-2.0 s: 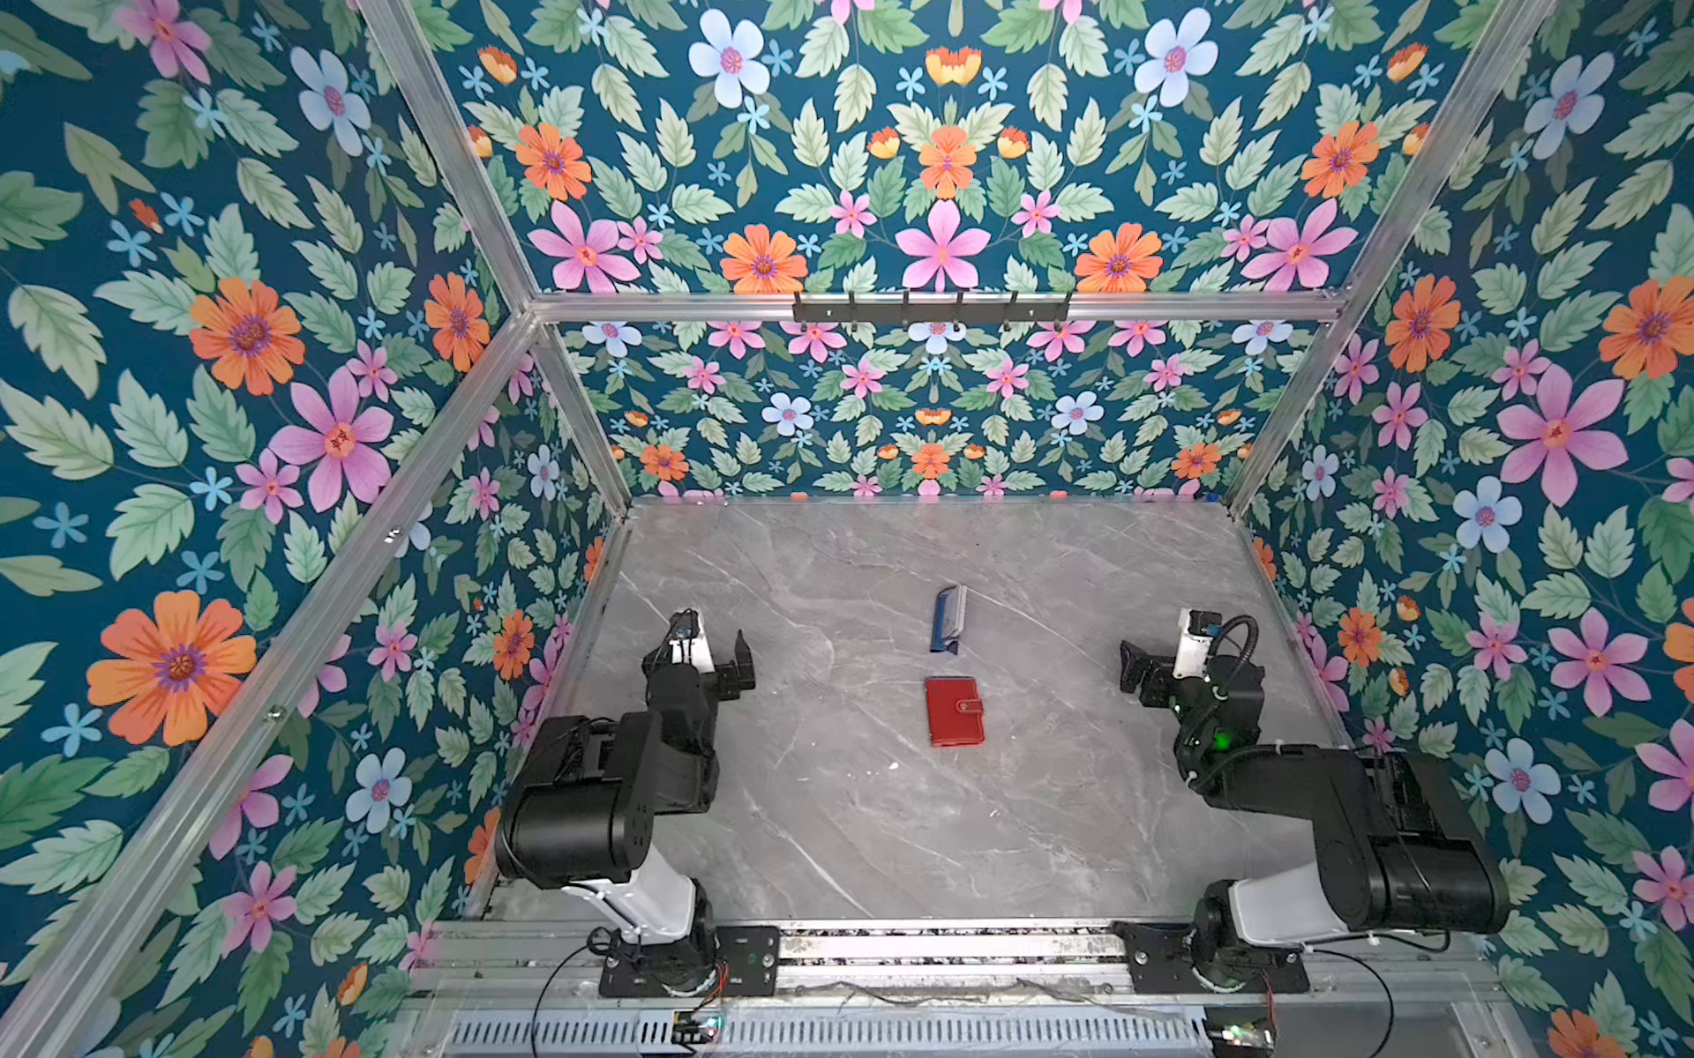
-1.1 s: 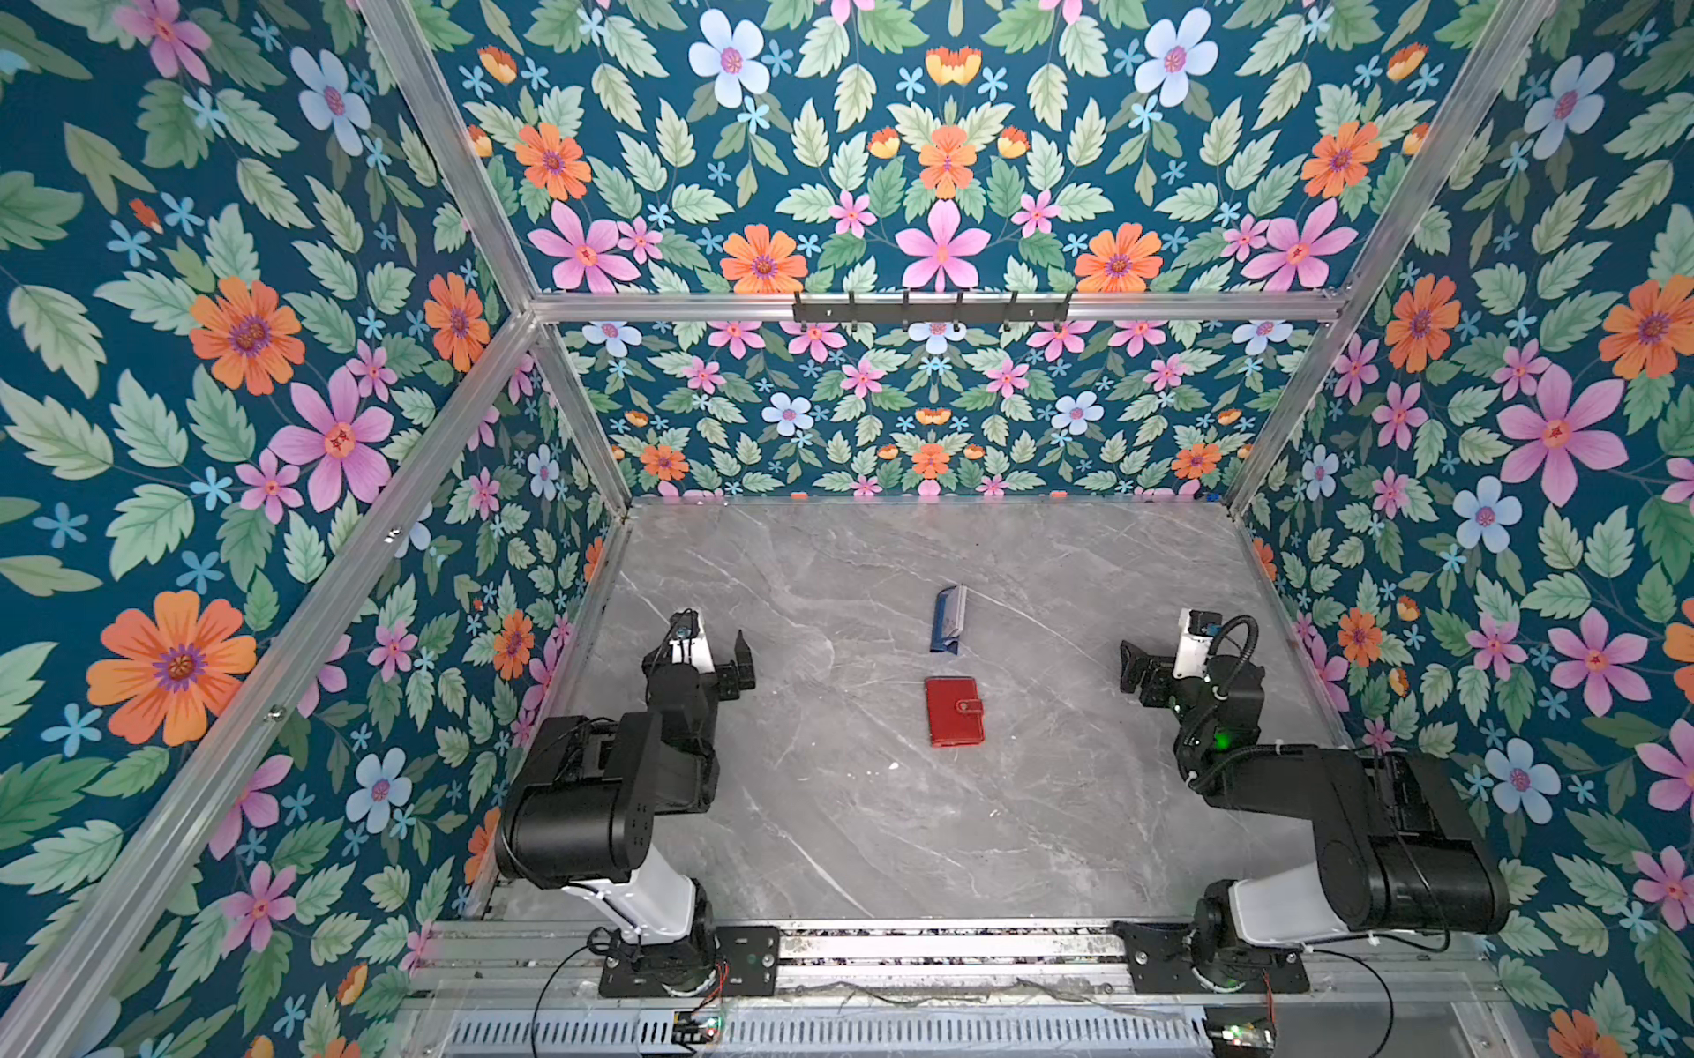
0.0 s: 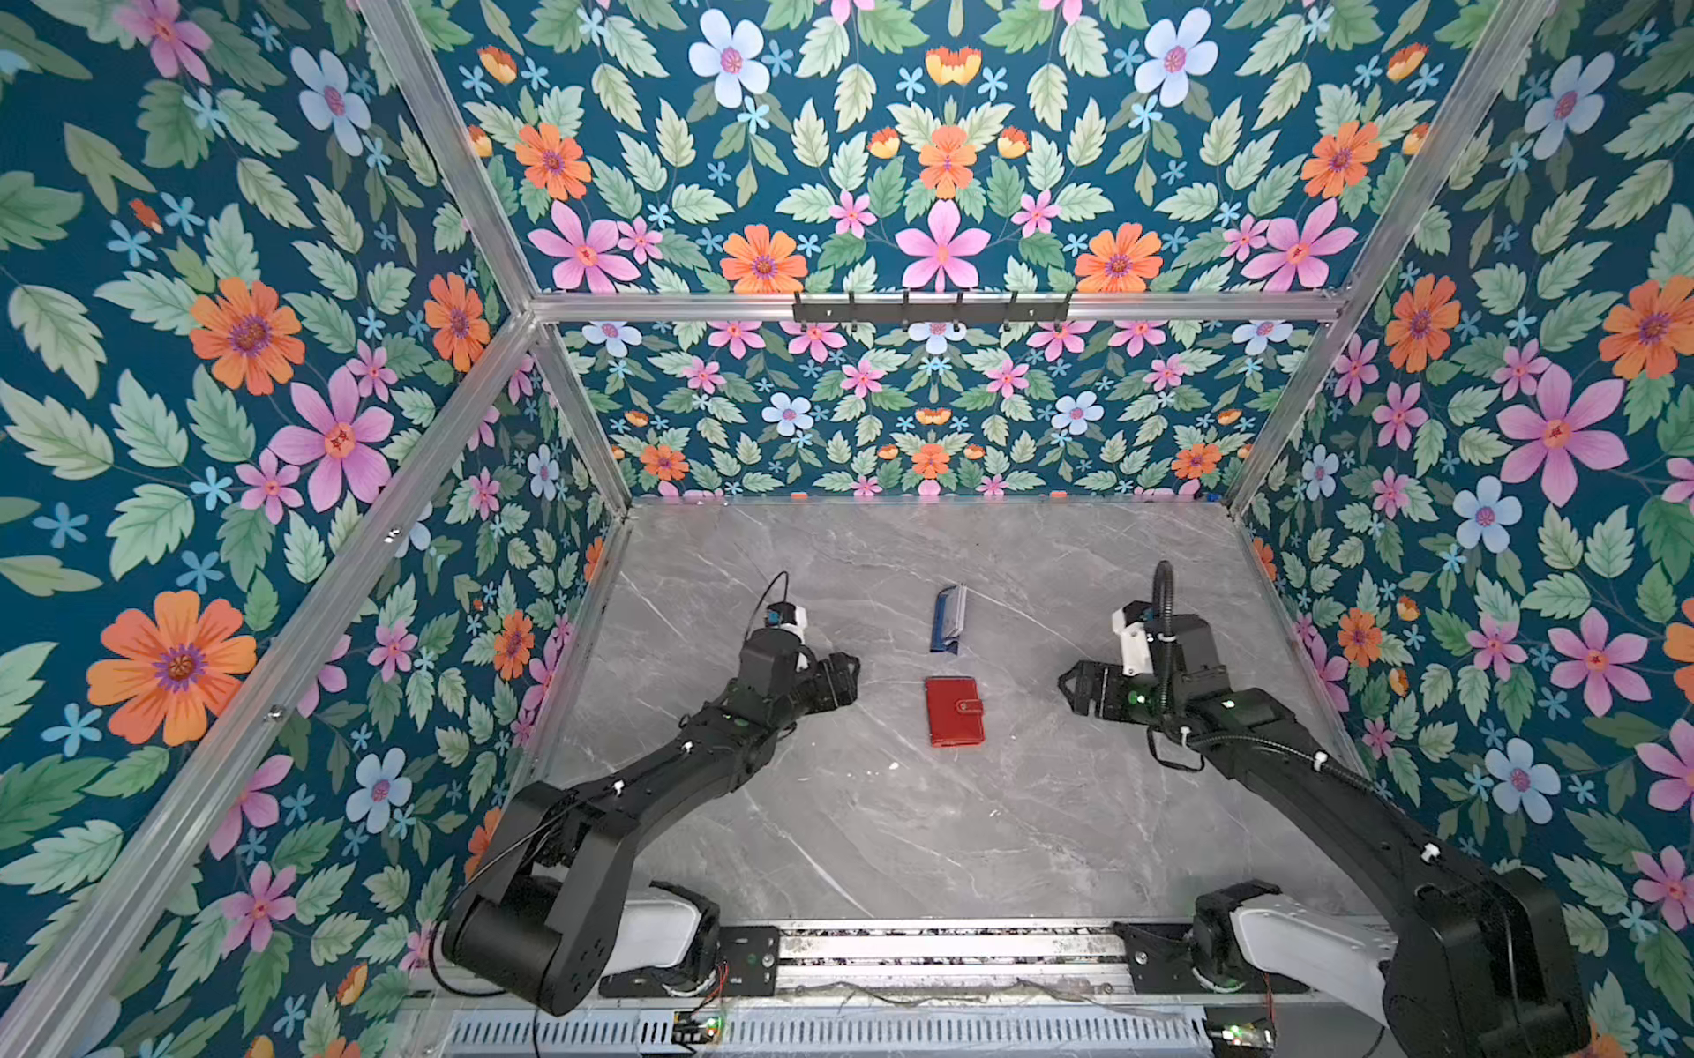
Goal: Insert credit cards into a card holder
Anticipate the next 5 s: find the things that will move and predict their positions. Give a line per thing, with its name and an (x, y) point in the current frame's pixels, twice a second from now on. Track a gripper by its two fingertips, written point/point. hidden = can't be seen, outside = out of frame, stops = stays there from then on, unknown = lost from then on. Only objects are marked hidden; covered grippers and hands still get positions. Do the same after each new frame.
robot's left gripper: (813, 672)/(857, 663) (897, 701)/(928, 697) (916, 710)/(940, 706) (934, 710)/(941, 709) (941, 705)/(943, 705) (945, 709)/(946, 709) (943, 711)/(944, 711) (931, 717)/(943, 715) (931, 709)/(957, 707) stops
robot's right gripper: (1061, 681)/(1114, 688) (993, 712)/(1007, 713) (977, 707)/(986, 708) (975, 707)/(984, 709) (963, 702)/(978, 701) (956, 707)/(974, 706) (968, 705)/(969, 705) (984, 698)/(985, 698) (983, 683)/(984, 683) stops

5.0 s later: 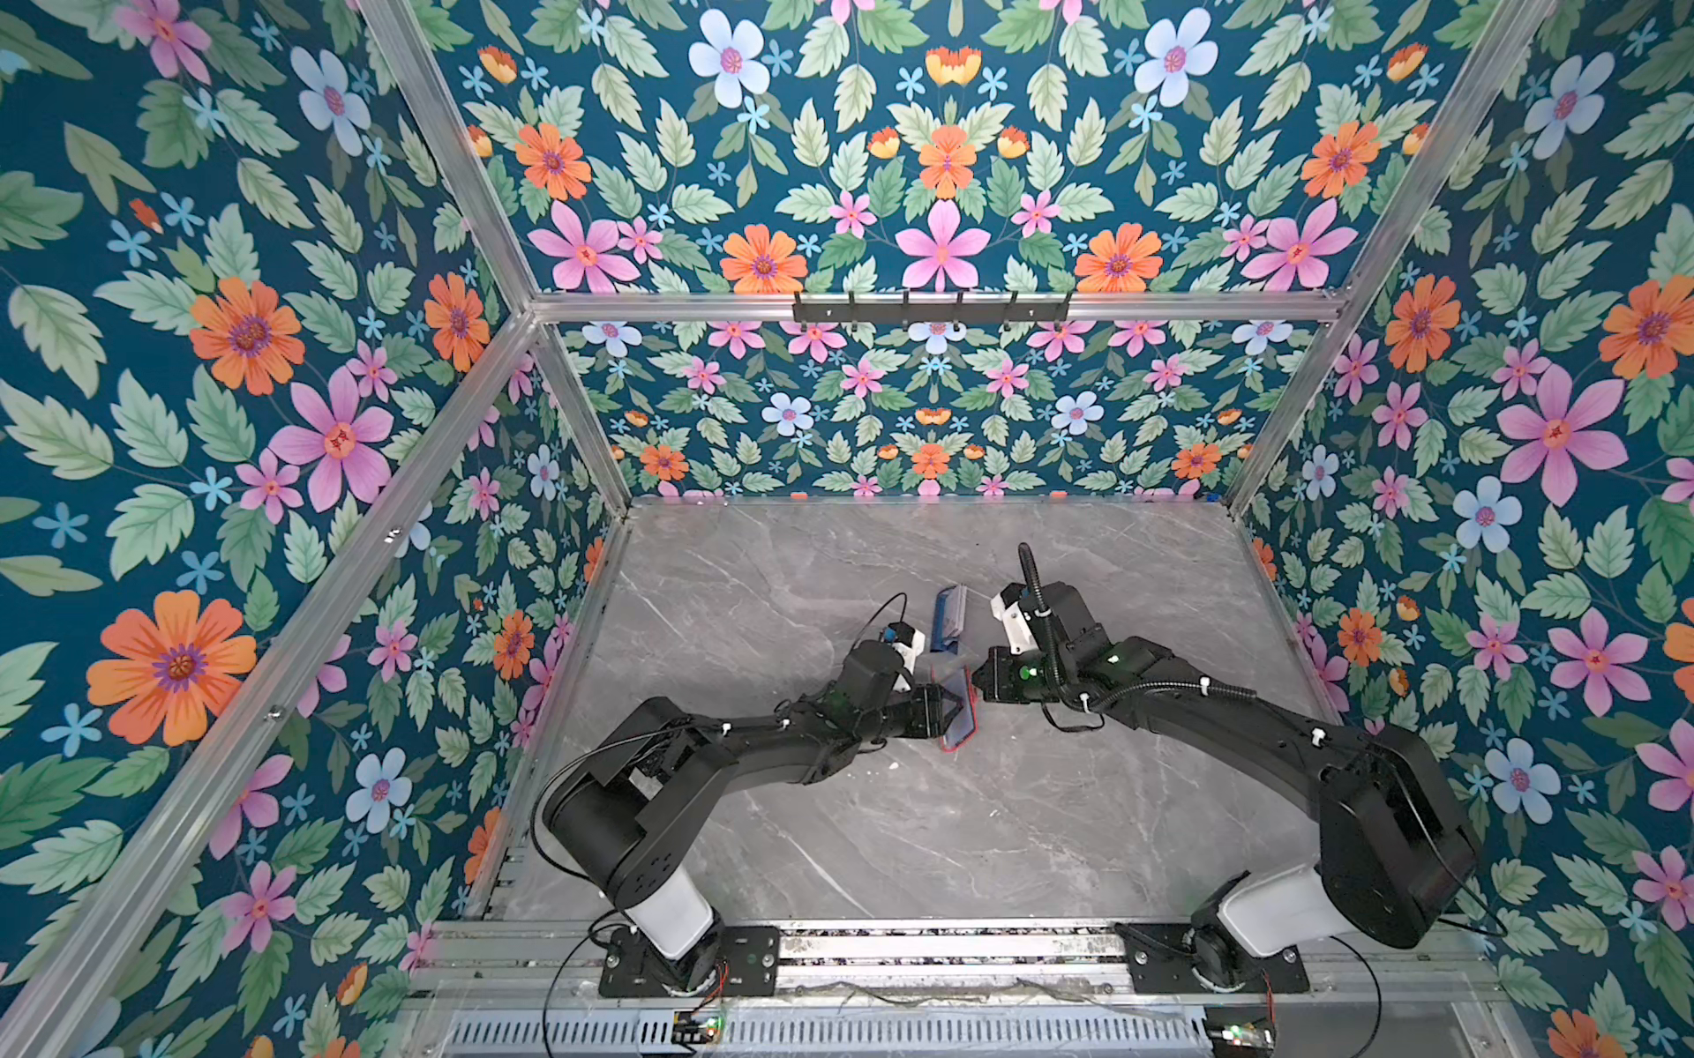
robot's left gripper: (935, 704)/(961, 703) (908, 711)/(932, 711) (878, 713)/(904, 711) (872, 703)/(901, 702) (913, 705)/(937, 707) (933, 713)/(953, 713) stops
robot's right gripper: (974, 678)/(974, 678) (981, 680)/(982, 680) (975, 681)/(976, 681) (970, 680)/(970, 680) (968, 680)/(969, 680) (969, 687)/(969, 687) (969, 688)/(969, 688) (969, 690)/(969, 690) (972, 694)/(973, 694) (979, 711)/(979, 711) (971, 721)/(972, 722)

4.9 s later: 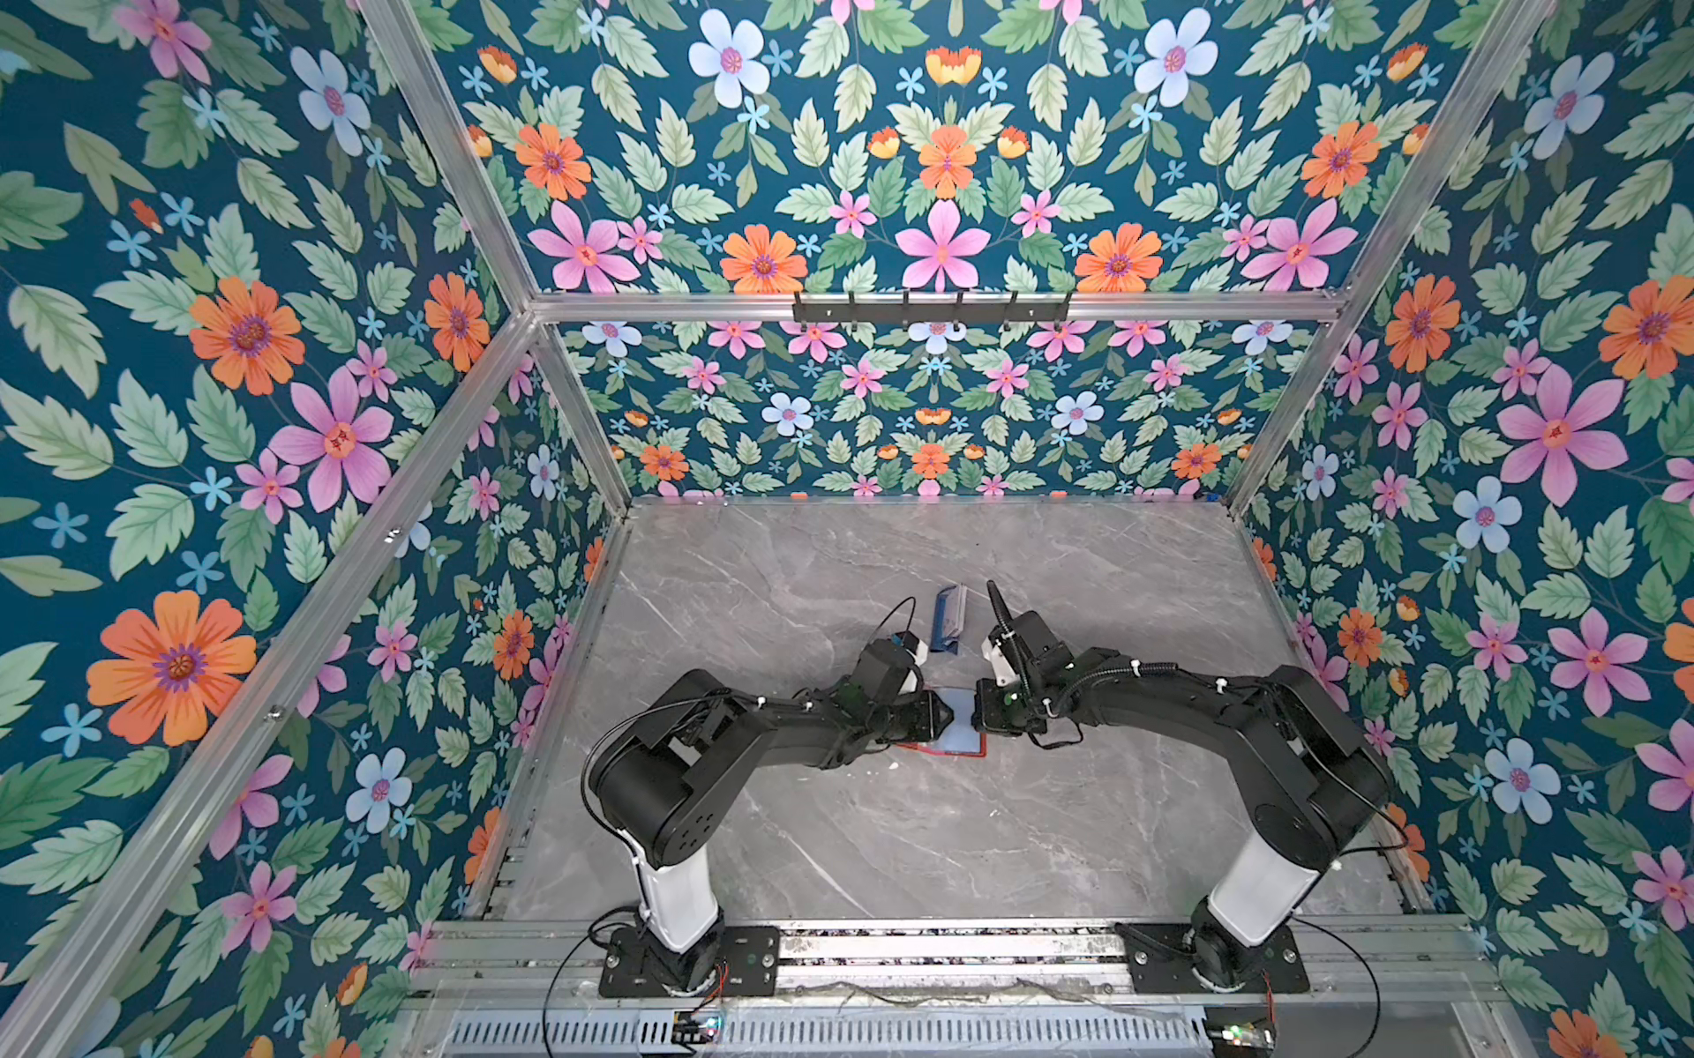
robot's left gripper: (940, 717)/(953, 716) (946, 717)/(948, 717) (942, 716)/(942, 716) (942, 714)/(942, 714) (941, 713)/(941, 713) (940, 714)/(940, 714) (937, 714)/(937, 714) (935, 714)/(940, 714) (907, 695)/(924, 695) (909, 713)/(917, 713) (911, 713)/(917, 713)
robot's right gripper: (973, 722)/(974, 722) (972, 720)/(973, 720) (991, 711)/(994, 711) (984, 710)/(997, 710) (975, 723)/(975, 723) (968, 728)/(970, 728) (973, 726)/(974, 726) (956, 722)/(966, 722) (926, 712)/(946, 713) (926, 718)/(941, 718) (934, 703)/(951, 703)

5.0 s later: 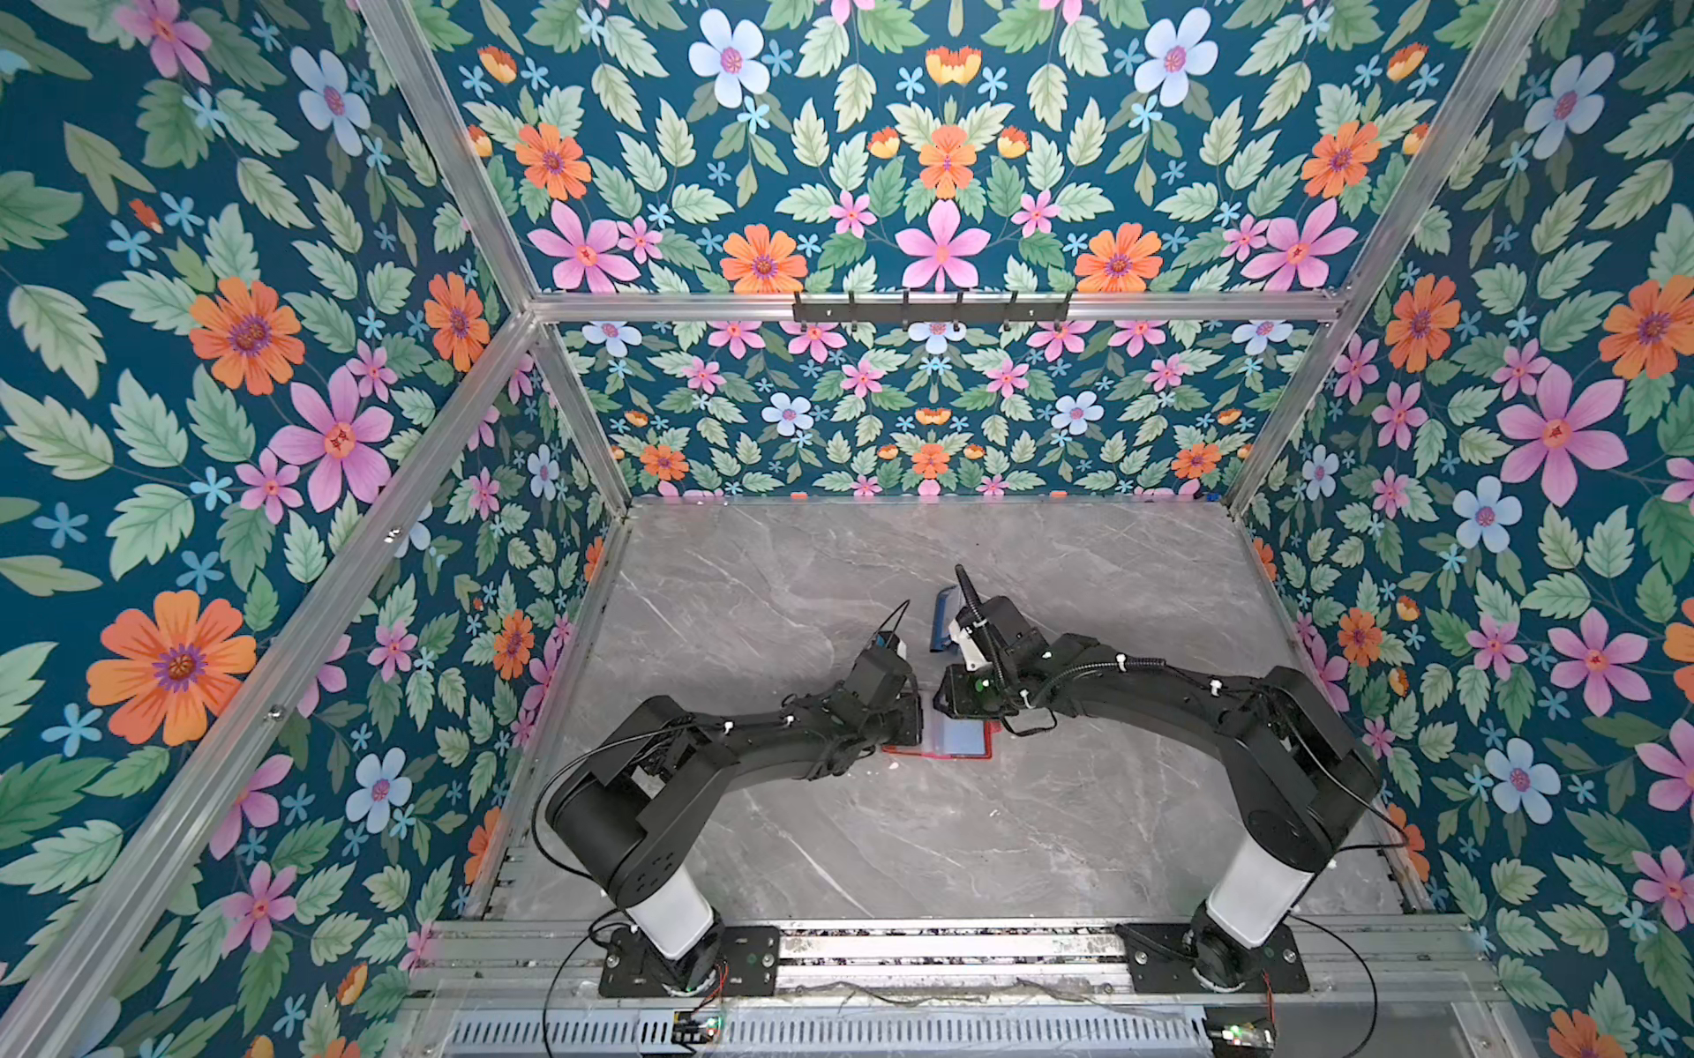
robot's left gripper: (911, 713)/(917, 713) (918, 640)/(931, 640) (912, 620)/(928, 617) (930, 629)/(944, 626) (936, 628)/(951, 625) stops
robot's right gripper: (934, 703)/(951, 703) (958, 648)/(977, 650) (953, 610)/(976, 613) (954, 607)/(976, 610) (956, 610)/(978, 613) (956, 608)/(976, 609) (961, 612)/(978, 612) stops

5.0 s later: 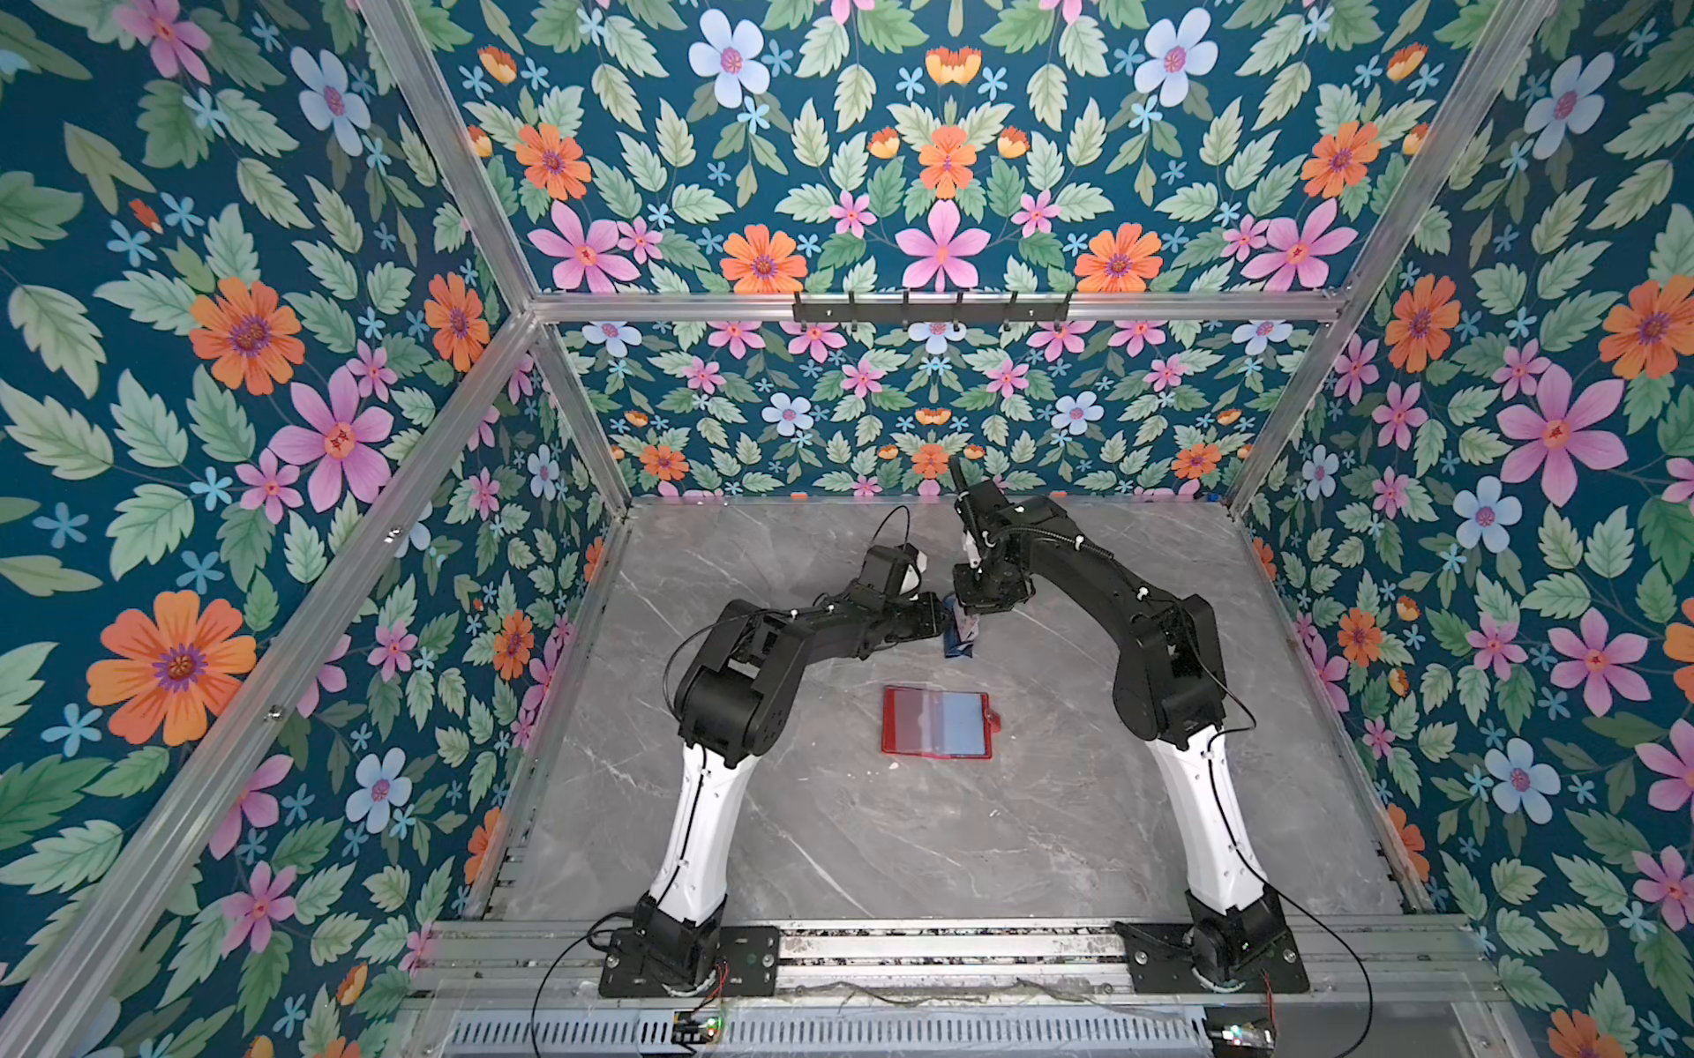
pale pink credit card: (963, 616) (963, 616) (966, 614) (979, 612) (993, 611) (992, 653) (979, 698) (958, 710) (947, 714) stops
robot's left gripper: (939, 619)/(949, 617) (939, 619)/(949, 617) (939, 619)/(949, 617) (941, 620)/(951, 617) (934, 612)/(954, 608) (895, 637)/(919, 635) (863, 704)/(886, 703) (876, 725)/(890, 723) (883, 732)/(887, 731) stops
robot's right gripper: (969, 609)/(982, 608) (971, 608)/(981, 608) (974, 606)/(982, 606) (978, 603)/(979, 603) (997, 607)/(997, 607) (999, 648)/(1000, 648) (981, 698)/(982, 698) (955, 713)/(955, 713) stops

